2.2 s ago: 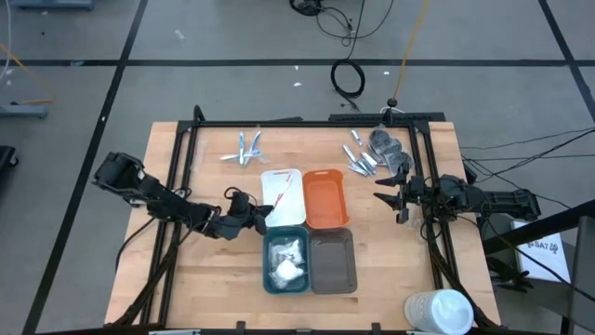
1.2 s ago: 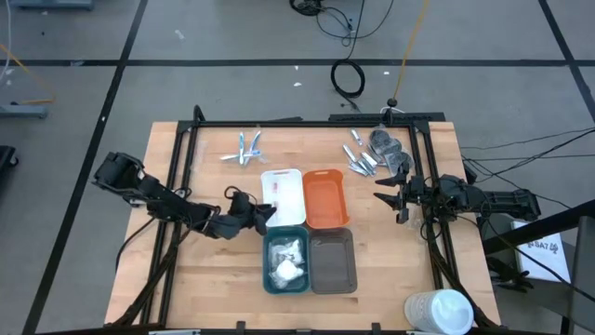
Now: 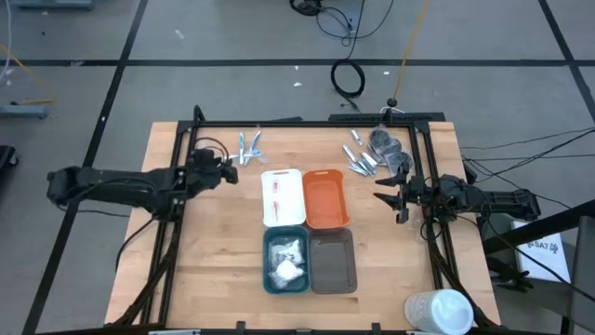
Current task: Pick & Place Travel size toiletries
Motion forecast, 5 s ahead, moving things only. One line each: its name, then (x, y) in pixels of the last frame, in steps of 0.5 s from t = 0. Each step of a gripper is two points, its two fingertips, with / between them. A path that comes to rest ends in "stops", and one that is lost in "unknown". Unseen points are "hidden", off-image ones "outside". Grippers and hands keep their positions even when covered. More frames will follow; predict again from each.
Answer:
teal toothbrush: (242, 150) (242, 150) (242, 150) (245, 149) (247, 148) (251, 144) (258, 142) (267, 153) (275, 171) (278, 182) (282, 192)
robot's left gripper: (224, 158)/(233, 159) (228, 162)/(237, 162) (239, 161)/(248, 162) (239, 159)/(248, 160) (242, 159)/(243, 159) (243, 157)/(244, 157) (247, 154)/(248, 154) (255, 166)/(256, 167) (262, 185)/(262, 185) (266, 200)/(266, 200) (272, 206)/(272, 206)

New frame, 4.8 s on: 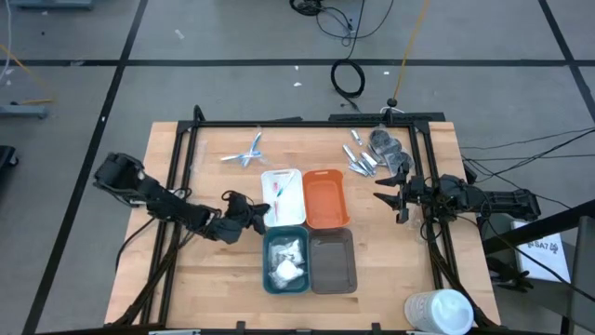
teal toothbrush: (282, 190) (284, 195) (282, 201) stops
robot's left gripper: (270, 205)/(270, 205) (272, 209)/(272, 209) (272, 209)/(273, 210) (272, 207)/(275, 209) (268, 186)/(272, 191) (240, 159)/(252, 163) (226, 150)/(239, 153) (226, 151)/(240, 155) (231, 155)/(242, 161) (230, 159)/(241, 166) (227, 171)/(238, 176)

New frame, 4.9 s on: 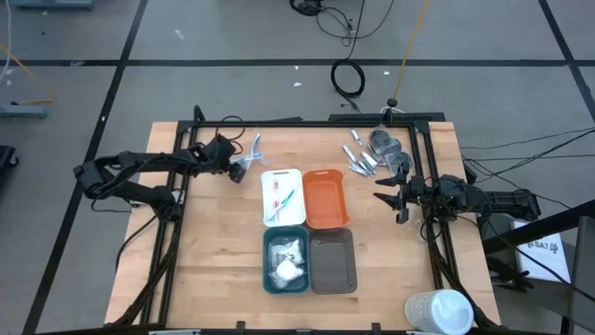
blue toothbrush: (243, 159) (245, 165) (246, 165) (246, 166) (246, 167) (246, 165) (249, 164) (254, 162) (264, 167) (278, 184) (280, 192)
robot's left gripper: (229, 166)/(239, 173) (231, 175)/(241, 180) (233, 167)/(243, 176) (236, 171)/(244, 178) (238, 171)/(239, 172) (238, 169)/(238, 169) (247, 170)/(247, 170) (250, 169)/(250, 169) (258, 175)/(258, 175) (271, 193)/(271, 193) (274, 201)/(274, 201)

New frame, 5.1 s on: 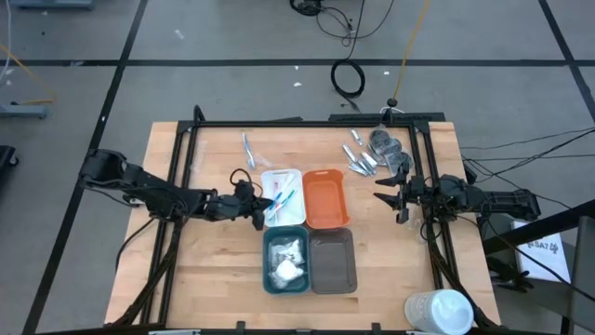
blue toothbrush: (280, 194) (281, 195) (281, 195) (281, 199) (281, 203) (281, 206) stops
robot's left gripper: (274, 201)/(274, 201) (275, 203)/(275, 203) (274, 202)/(275, 203) (275, 202)/(276, 203) (275, 188)/(279, 192) (257, 161)/(264, 164) (243, 156)/(250, 158) (252, 161)/(262, 164) (248, 154)/(259, 157) (246, 160)/(257, 161) (244, 163)/(255, 165)

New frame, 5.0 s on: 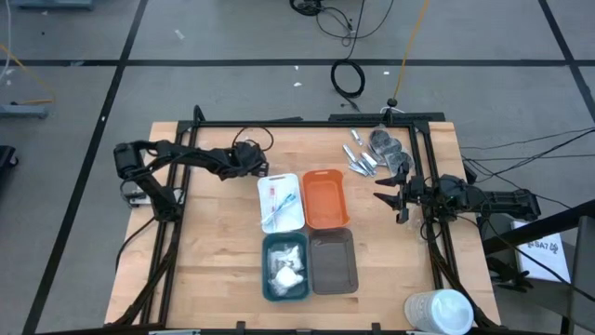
blue toothbrush: (249, 154) (249, 154) (249, 154) (249, 154) (250, 152) (266, 167) (273, 187) (275, 197) (276, 200) (276, 204) (276, 207)
robot's left gripper: (244, 163)/(255, 165) (236, 164)/(247, 166) (239, 162)/(249, 165) (242, 163)/(245, 164) (246, 159)/(248, 160) (260, 177)/(261, 179) (272, 201)/(273, 202) (268, 209)/(270, 210) (269, 209)/(271, 210) (267, 206)/(274, 213) (277, 195)/(283, 207)

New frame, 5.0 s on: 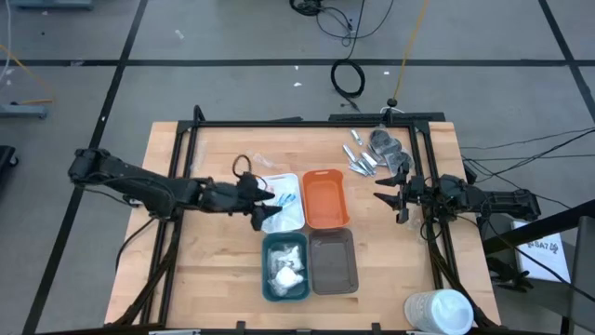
robot's left gripper: (277, 195)/(283, 207) (258, 177)/(259, 196) (241, 171)/(241, 192) (233, 171)/(235, 188) (231, 170)/(234, 185) (234, 176)/(237, 191) (236, 181)/(237, 196) stops
robot's right gripper: (374, 193)/(374, 182) (374, 193)/(374, 182) (374, 193)/(374, 182) (374, 193)/(374, 182) (374, 193)/(374, 182) (374, 193)/(374, 182) (374, 193)/(374, 182) (374, 193)/(374, 182) (376, 189)/(375, 181) (375, 174)/(377, 166) (357, 172)/(363, 163)

